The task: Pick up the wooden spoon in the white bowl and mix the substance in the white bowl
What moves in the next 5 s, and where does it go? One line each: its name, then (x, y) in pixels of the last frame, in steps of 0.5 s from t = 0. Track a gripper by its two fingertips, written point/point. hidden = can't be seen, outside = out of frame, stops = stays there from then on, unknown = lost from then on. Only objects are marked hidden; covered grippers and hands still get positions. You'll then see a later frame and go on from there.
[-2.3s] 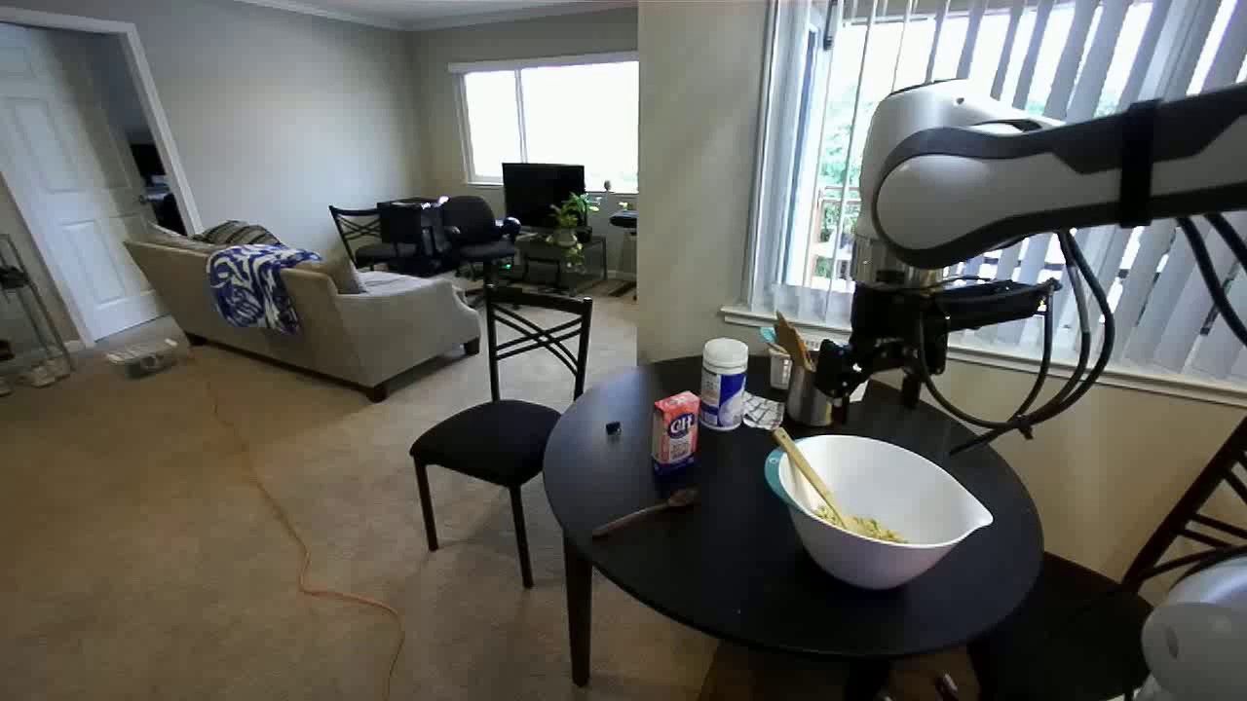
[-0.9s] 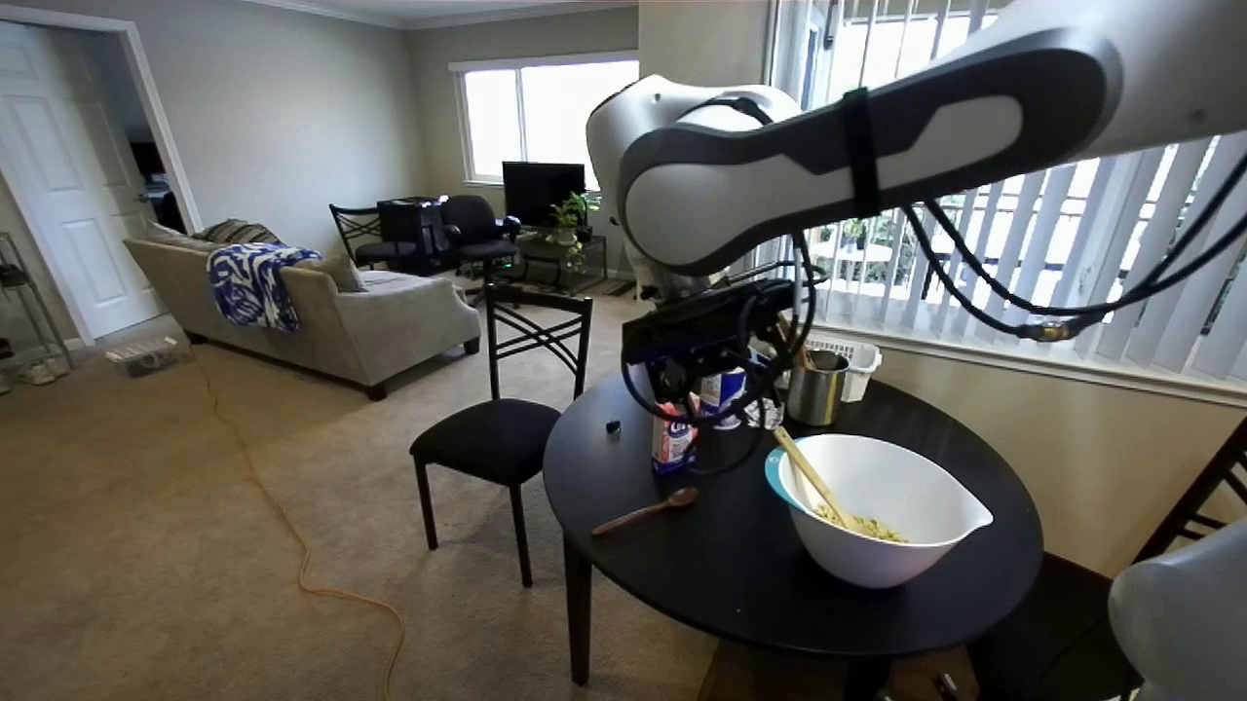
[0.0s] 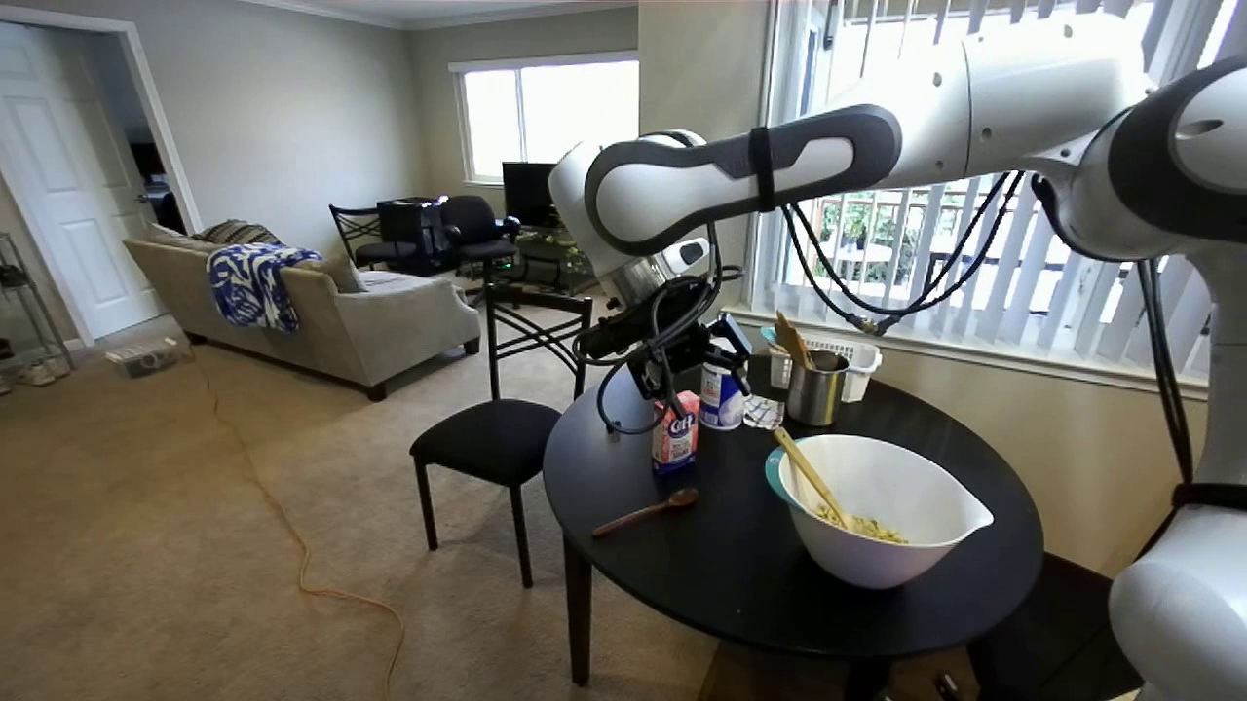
gripper: (744, 392)/(686, 413) (744, 389)/(686, 409) (749, 365)/(708, 377) (739, 400)/(707, 409) (751, 422)/(721, 430) (768, 417)/(738, 425) (805, 417)/(772, 426) (813, 430)/(775, 440) (814, 443)/(775, 454) (807, 428)/(766, 438) (803, 418)/(761, 427)

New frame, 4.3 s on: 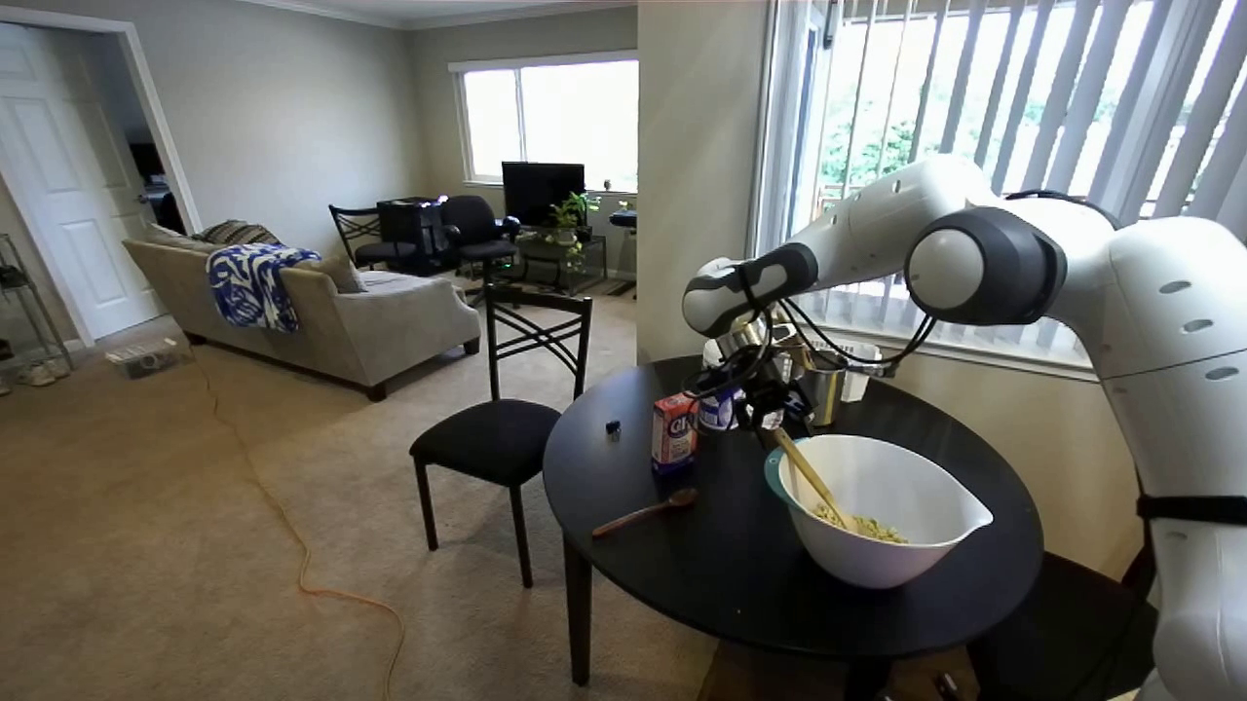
light wooden slotted spoon: (820, 489) (820, 489) (820, 489) (821, 489) (825, 487) (833, 486) (840, 484) (847, 483) (836, 477) (825, 472) (824, 471)
gripper: (811, 436)/(770, 447) (804, 418)/(762, 428) (805, 419)/(763, 429) (812, 427)/(772, 438) (830, 431)/(791, 446) (834, 430)/(796, 445) (828, 437)/(806, 445) (823, 435)/(818, 437) (820, 431)/(816, 433) (806, 404)/(800, 405) (816, 403)/(812, 404)

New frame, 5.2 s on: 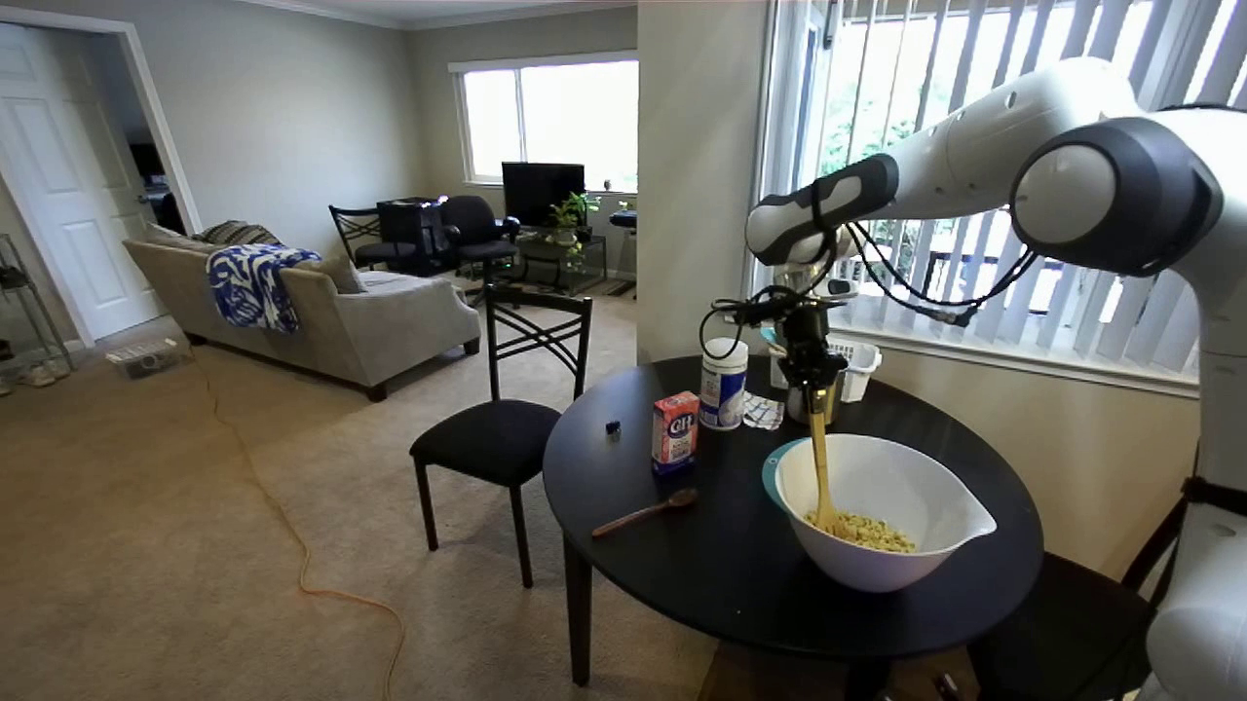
light wooden slotted spoon: (822, 475) (842, 481) (857, 489) (870, 496) (852, 485) (848, 482) (865, 482) (896, 489) (917, 505) (885, 500) (853, 495)
white mixing bowl with teal handle: (877, 512) (884, 516) (885, 516) (885, 516) (883, 519) (881, 521) (881, 522) (883, 522) (887, 526) (883, 534) (879, 541)
yellow pasta pieces: (863, 535) (865, 537) (865, 536) (865, 535) (865, 538) (865, 541) (874, 540) (885, 544) (888, 555) (876, 564) (865, 572)
gripper: (817, 413)/(812, 413) (841, 428)/(837, 426) (866, 441)/(862, 439) (865, 441)/(861, 440) (857, 429)/(854, 427) (863, 429)/(862, 427) (876, 427)/(875, 424) (920, 432)/(918, 429) (943, 448)/(940, 446) (901, 452)/(897, 449) (870, 435)/(867, 433)

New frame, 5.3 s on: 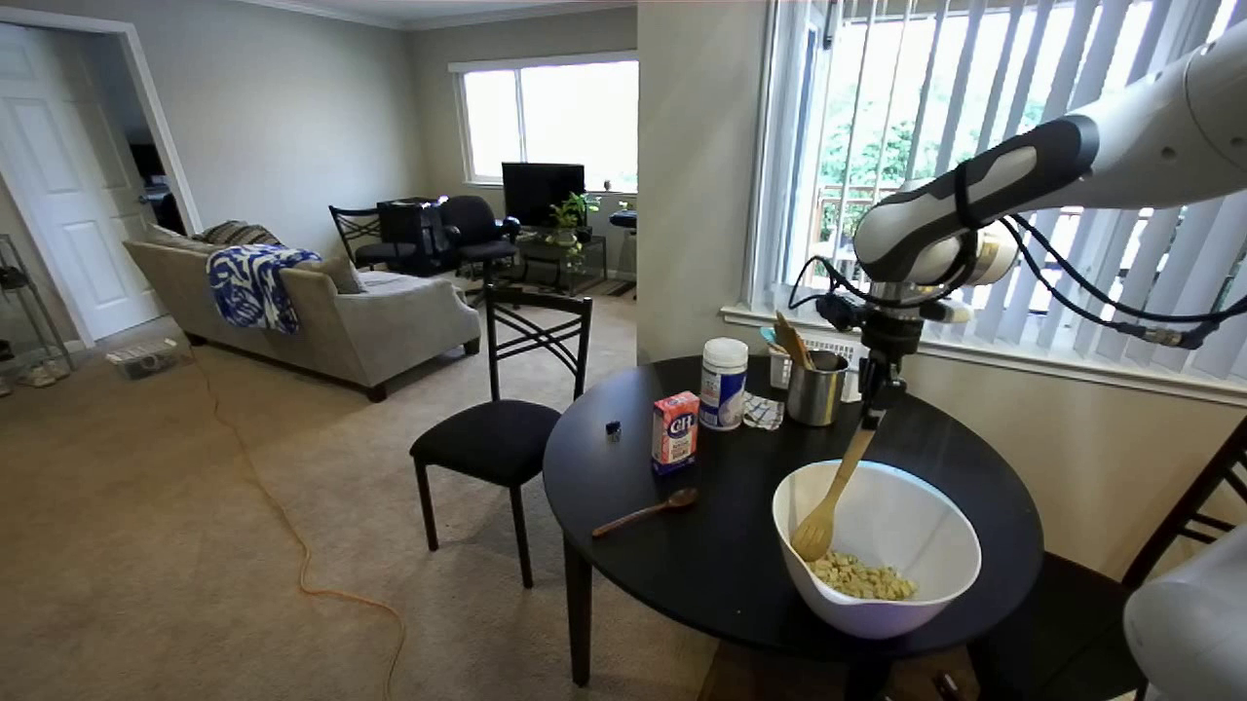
light wooden slotted spoon: (836, 493) (865, 495) (894, 498) (901, 501) (887, 503) (860, 498) (833, 493) (840, 492) (870, 495) (900, 498) (895, 502)
yellow pasta pieces: (859, 576) (851, 566) (843, 555) (842, 554) (845, 558) (844, 564) (842, 570) (845, 570) (849, 565) stops
gripper: (868, 429)/(867, 426) (904, 432)/(902, 429) (942, 438)/(939, 435) (951, 441)/(947, 439) (914, 437)/(910, 435) (894, 432)/(890, 430) (869, 428)/(866, 426) (875, 431)/(873, 428) (908, 426)/(905, 422) (935, 428)/(932, 425) (944, 437)/(941, 435)

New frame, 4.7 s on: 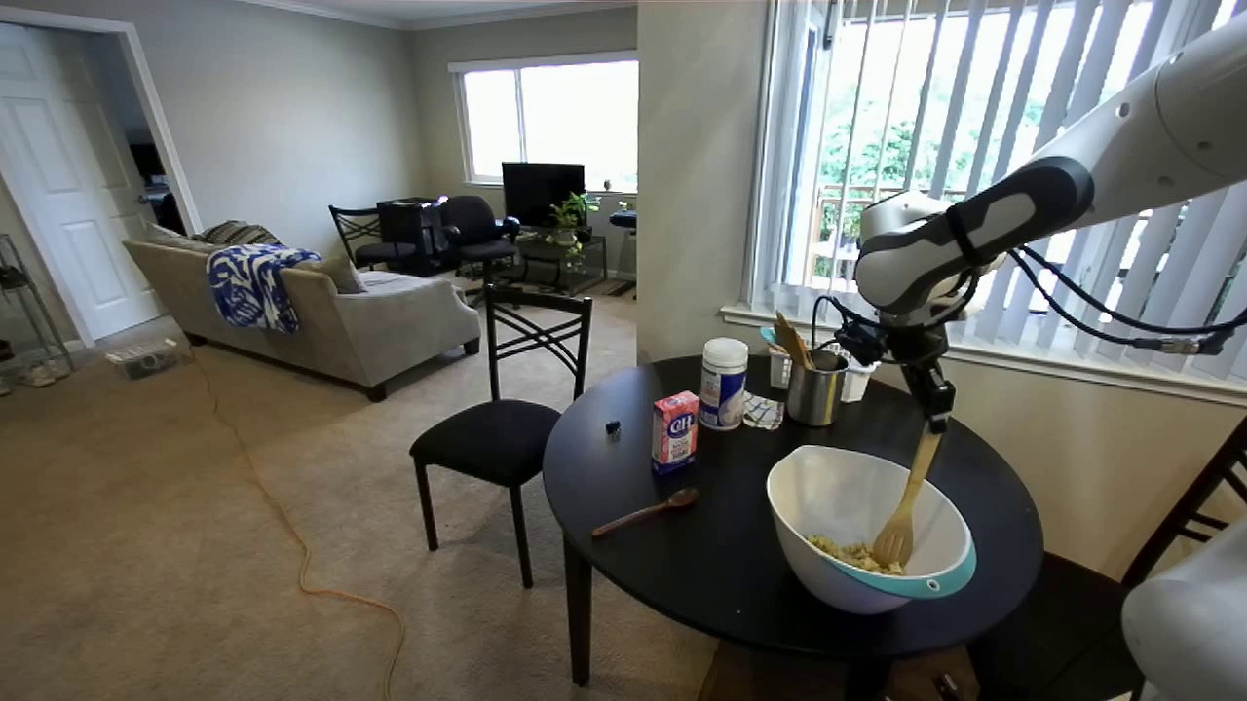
light wooden slotted spoon: (910, 498) (887, 503) (863, 503) (840, 498) (838, 492) (866, 482) (895, 483) (924, 498) (895, 496) (866, 493) (846, 493)
white mixing bowl with teal handle: (869, 528) (871, 530) (874, 534) (873, 540) (869, 541) (872, 536) (876, 530) (881, 532) (891, 543) (900, 554) (909, 563)
yellow pasta pieces: (855, 559) (849, 560) (848, 564) (852, 569) (855, 568) (862, 560) (868, 556) (875, 561) (881, 571) (886, 580) (891, 588)
gripper: (939, 431)/(936, 428) (934, 443)/(930, 441) (886, 435)/(883, 433) (868, 432)/(865, 429) (866, 428)/(863, 426) (898, 413)/(895, 410) (919, 414)/(915, 411) (934, 427)/(930, 426) (849, 435)/(845, 434) (843, 417)/(839, 416) (870, 416)/(866, 415)

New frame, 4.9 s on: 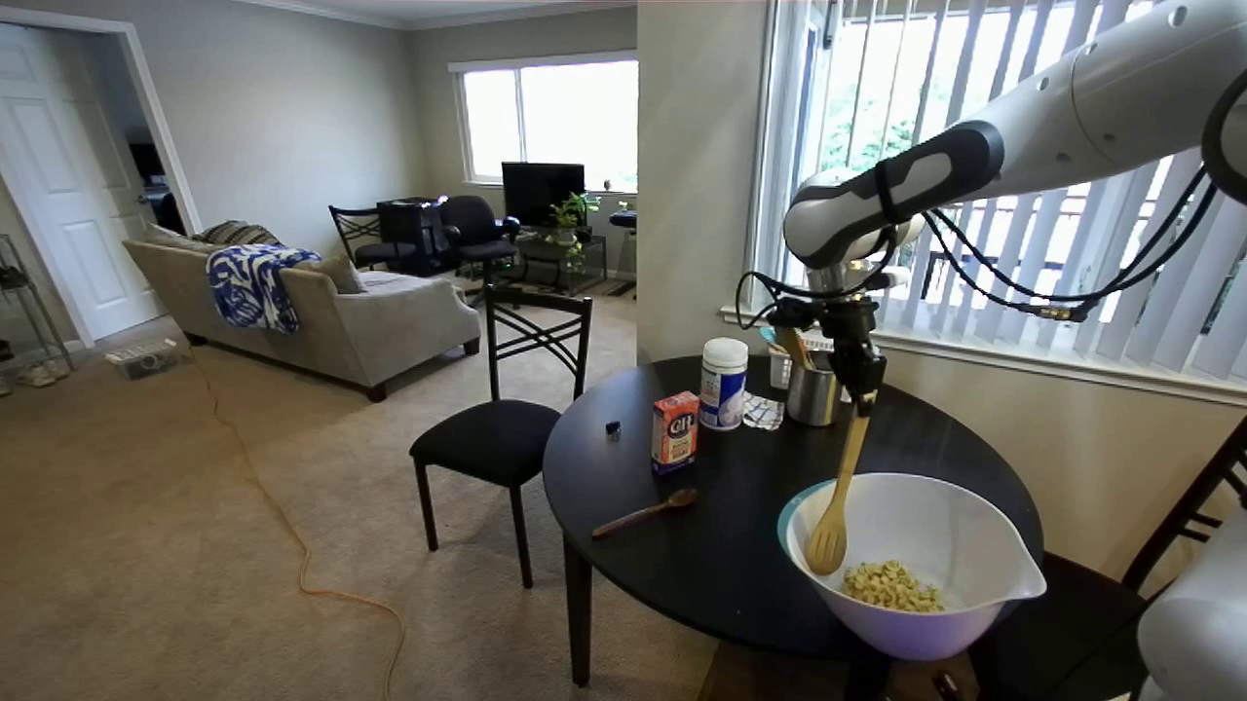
light wooden slotted spoon: (842, 491) (870, 506) (899, 521) (929, 537) (914, 532) (889, 523) (895, 529) (908, 537) (905, 535) (909, 535) (917, 536)
white mixing bowl with teal handle: (908, 563) (918, 565) (927, 567) stops
gripper: (867, 415)/(863, 414) (890, 433)/(886, 431) (905, 445)/(901, 444) (949, 463)/(945, 461) (952, 462)/(949, 461) (906, 445)/(903, 443) (906, 454)/(904, 452) (928, 461)/(926, 459) (905, 455)/(904, 452) (926, 461)/(924, 459) (932, 460)/(931, 457)

